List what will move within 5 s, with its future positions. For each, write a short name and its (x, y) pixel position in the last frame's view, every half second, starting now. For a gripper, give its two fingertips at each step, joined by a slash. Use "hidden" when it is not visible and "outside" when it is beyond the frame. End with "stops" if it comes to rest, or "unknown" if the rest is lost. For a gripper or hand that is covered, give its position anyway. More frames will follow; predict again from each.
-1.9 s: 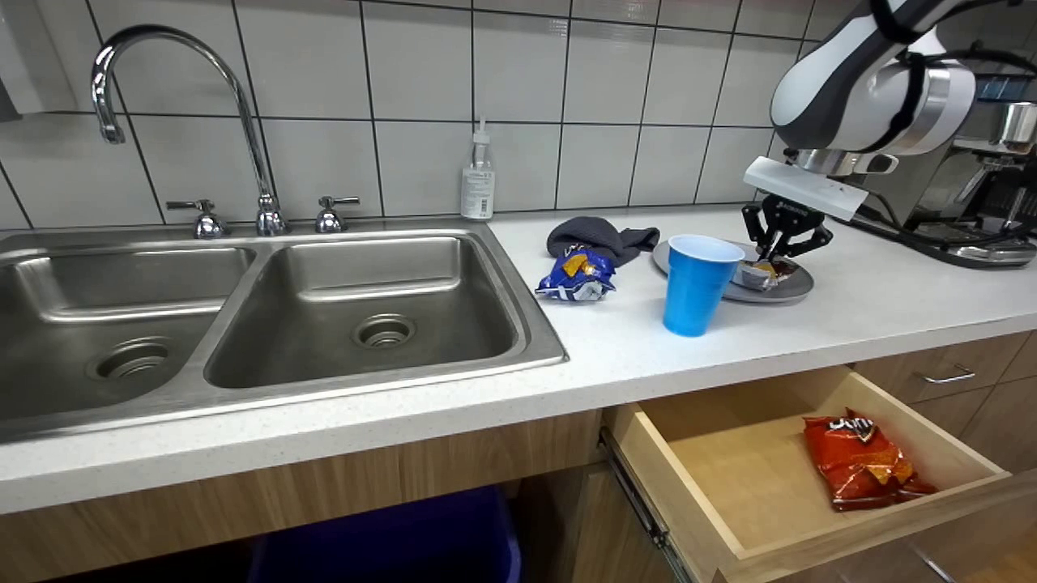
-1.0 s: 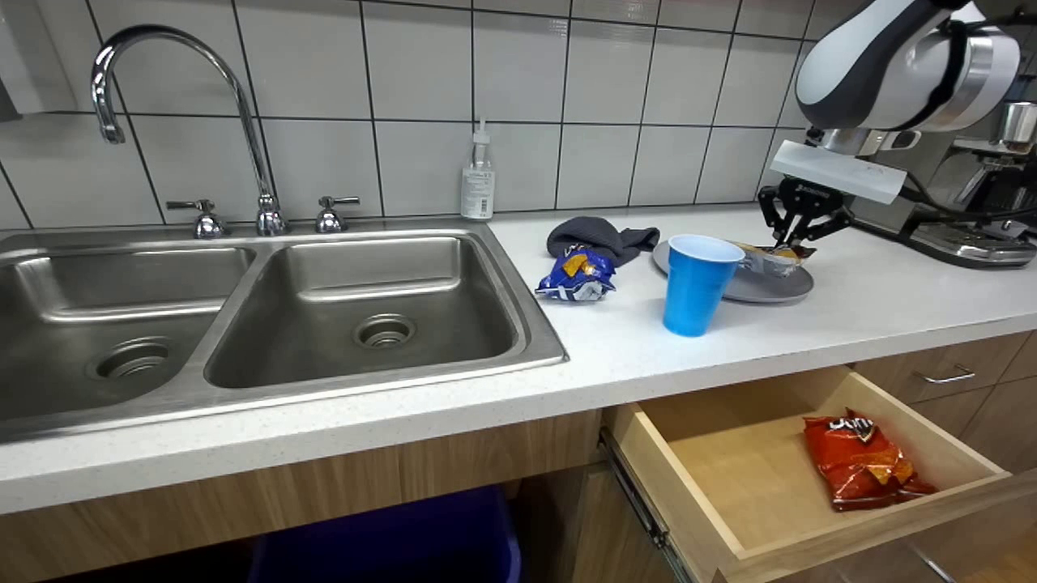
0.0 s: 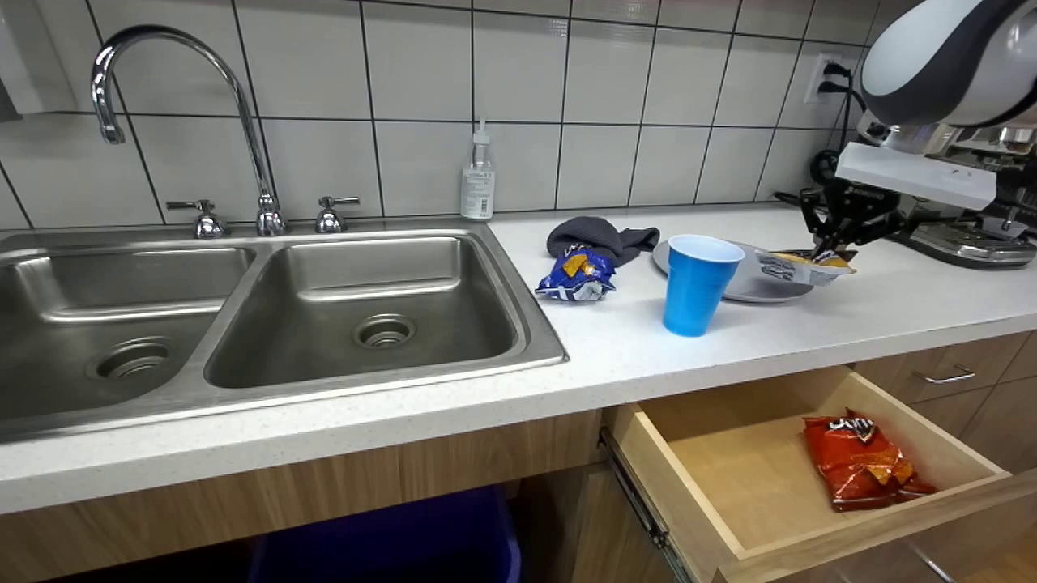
brown and yellow chip bag: (805, 269) (824, 284) (833, 311) (842, 340) (864, 375) (864, 405) (843, 423) (815, 428) (792, 453) stops
gripper: (821, 260)/(817, 259) (833, 275)/(829, 274) (840, 302)/(836, 301) (849, 330)/(845, 330) (864, 365)/(860, 365) (869, 392)/(866, 393) (847, 412)/(845, 413) (819, 414)/(817, 416) (812, 407)/(795, 418) (816, 384)/(779, 406) (821, 361)/(783, 383)

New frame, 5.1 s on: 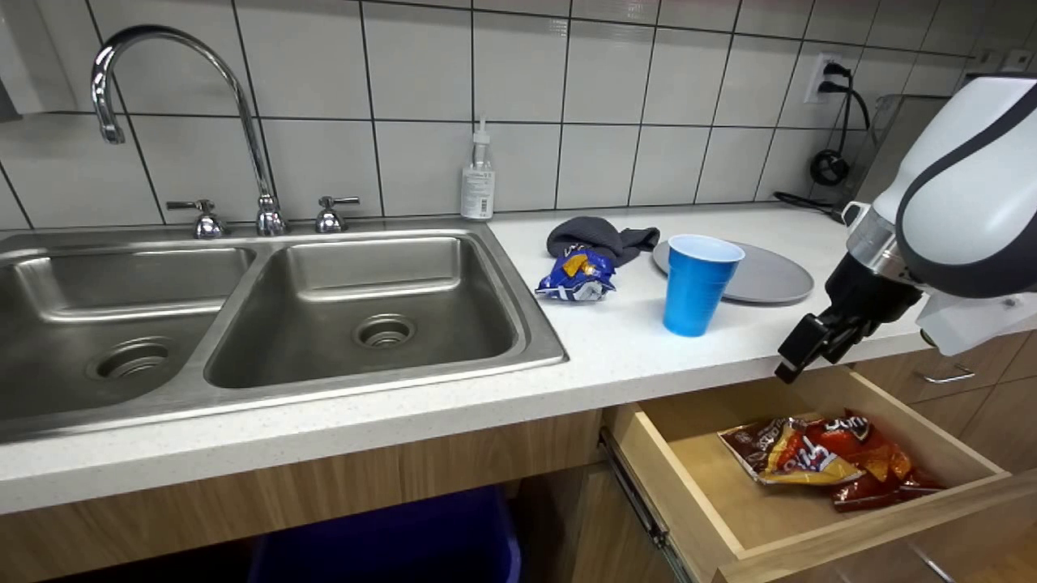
gripper: (823, 358)/(785, 379) (828, 324)/(787, 344) (814, 279)/(767, 293) (812, 235)/(763, 243) (810, 215)/(762, 221) (811, 215)/(762, 221) (809, 217)/(760, 223) (777, 206)/(734, 215) (742, 205)/(700, 215) (694, 204)/(654, 214) (655, 213)/(618, 226)

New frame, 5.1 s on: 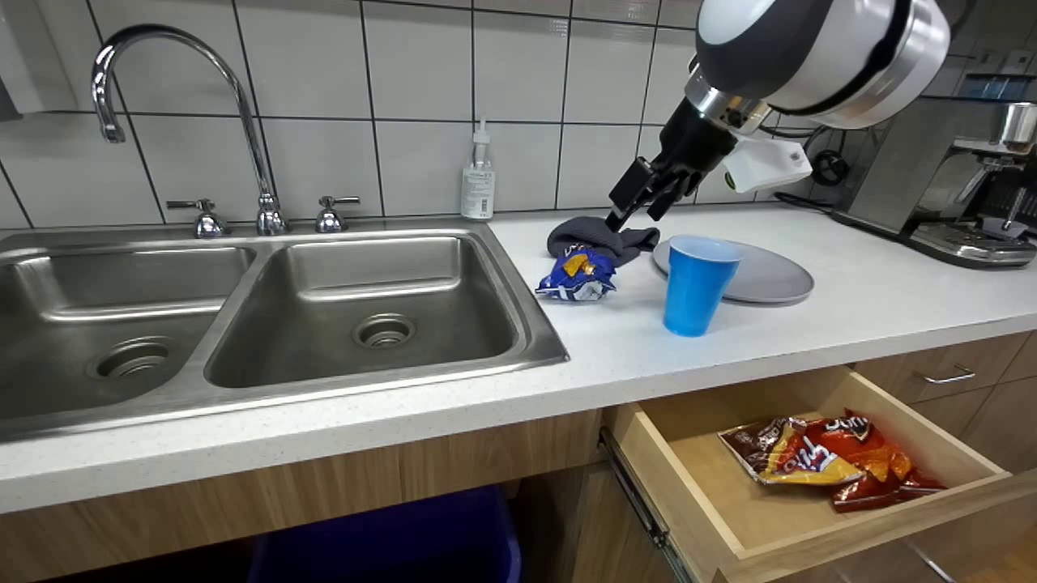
blue Doritos bag: (577, 275) (577, 275) (577, 275) (577, 275) (577, 275) (577, 275) (577, 275) (571, 275) (569, 262) (567, 247) (570, 231)
gripper: (649, 215)/(613, 227) (621, 221)/(583, 231) (603, 230)/(562, 236) (598, 241)/(554, 243) (595, 247)/(551, 248) (589, 245)/(545, 247) (587, 247)/(546, 248) (573, 252)/(558, 252) (566, 252)/(566, 252) (567, 243)/(567, 243) (573, 207)/(572, 207)

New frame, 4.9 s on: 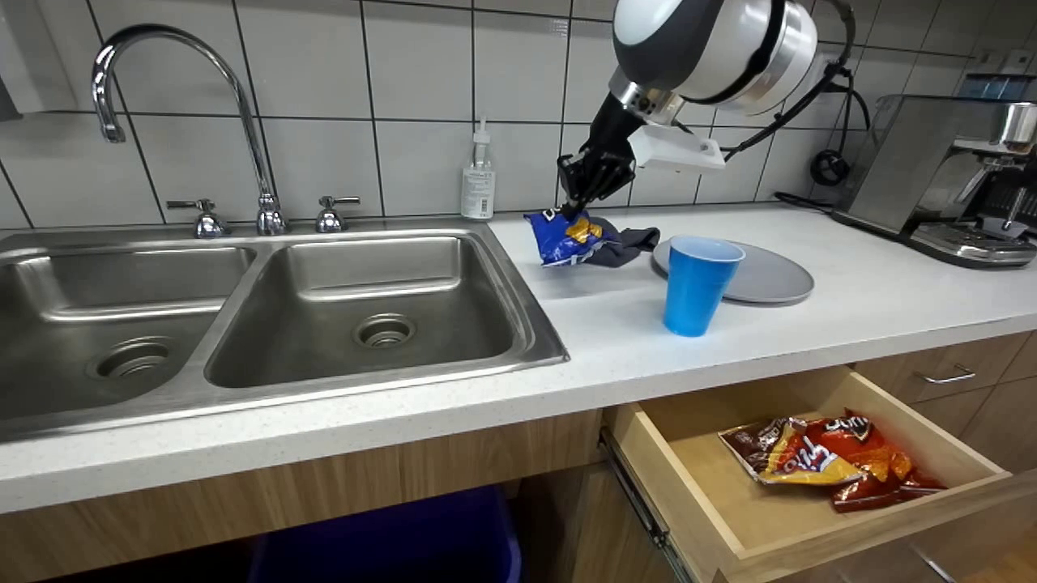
blue Doritos bag: (565, 236) (583, 215) (599, 199) (618, 187) (647, 175) (698, 169) (751, 183) (788, 224) (815, 266) (821, 296) (822, 337)
gripper: (569, 216)/(569, 216) (586, 191)/(586, 191) (600, 176)/(600, 176) (619, 161)/(618, 161) (651, 148)/(650, 148) (707, 138)/(707, 138) (761, 148)/(760, 149) (802, 182)/(802, 183) (827, 237)/(827, 237) (827, 260)/(827, 261) (828, 298)/(828, 299)

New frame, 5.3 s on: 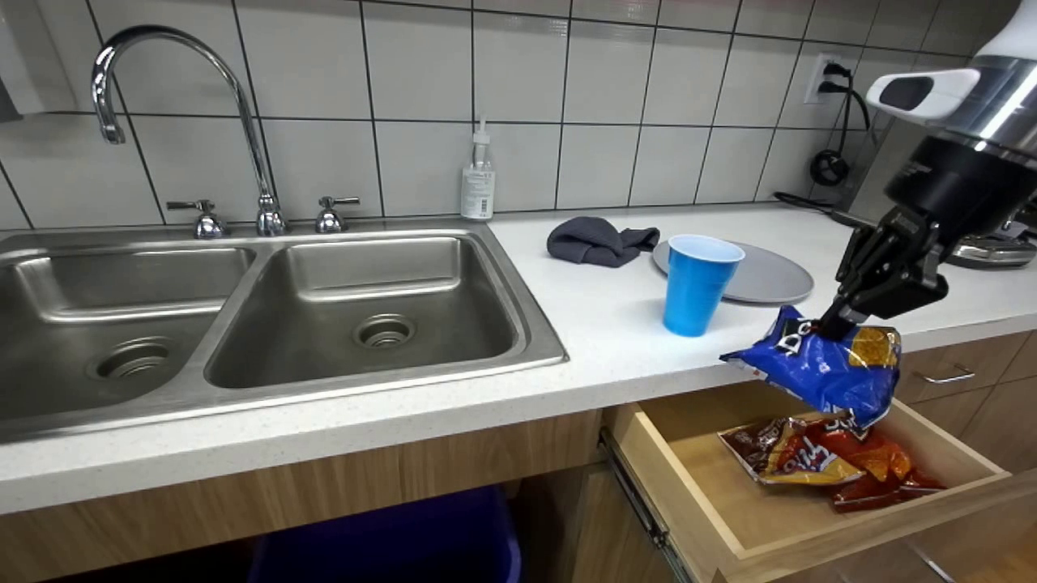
blue Doritos bag: (822, 368) (808, 418) (787, 431) (766, 441) (746, 455) (729, 479) stops
gripper: (825, 334)/(825, 334) (816, 386)/(816, 386) (803, 424)/(804, 424) (775, 423)/(776, 424) (745, 422)/(746, 424) (733, 410)/(743, 440) (736, 390)/(753, 441) (774, 402)/(797, 458) (814, 411)/(834, 467) (821, 414)/(838, 469) (827, 420)/(843, 475)

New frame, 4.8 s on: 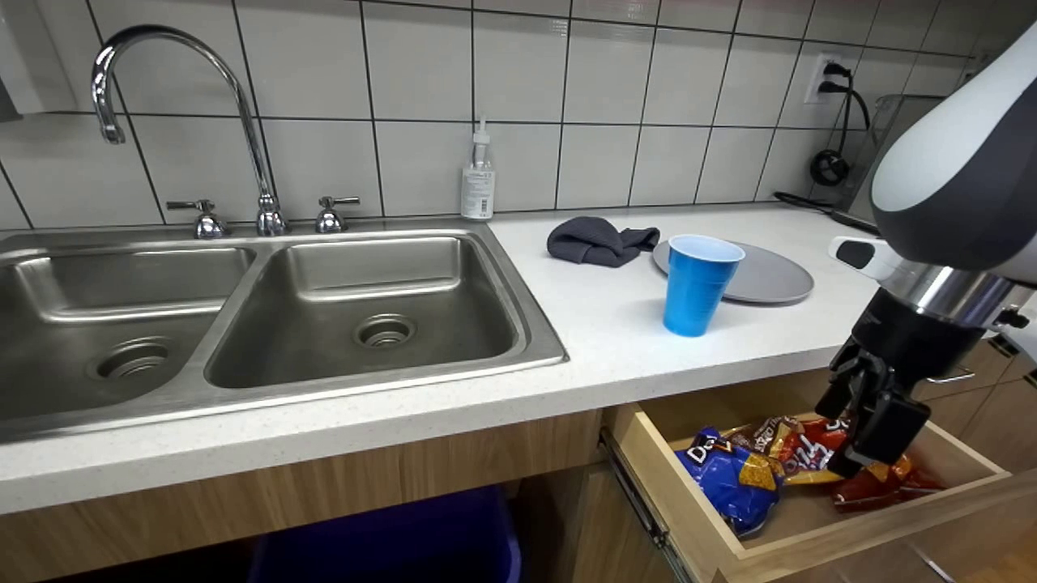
brown and yellow chip bag: (787, 452) (787, 452) (787, 452) (787, 452) (787, 452) (787, 452) (787, 452) (787, 452) (787, 452) (779, 445) (762, 430)
blue Doritos bag: (728, 481) (728, 481) (728, 481) (728, 481) (728, 481) (728, 481) (728, 481) (728, 481) (728, 481) (720, 472) (705, 453)
red Doritos bag: (865, 462) (865, 462) (865, 462) (865, 462) (865, 462) (865, 462) (865, 462) (865, 462) (865, 462) (855, 453) (833, 435)
wooden drawer: (810, 483) (810, 483) (810, 483) (810, 483) (810, 483) (810, 483) (810, 483) (810, 483) (810, 483) (801, 475) (780, 457)
gripper: (822, 416)/(839, 470) (840, 423)/(847, 473) (863, 442)/(862, 485) (886, 465)/(886, 509) (926, 490)/(930, 539) (965, 506)/(964, 551) (997, 528)/(989, 573) (1021, 567)/outside (997, 571)/outside (944, 542)/(897, 572) (909, 512)/(861, 539)

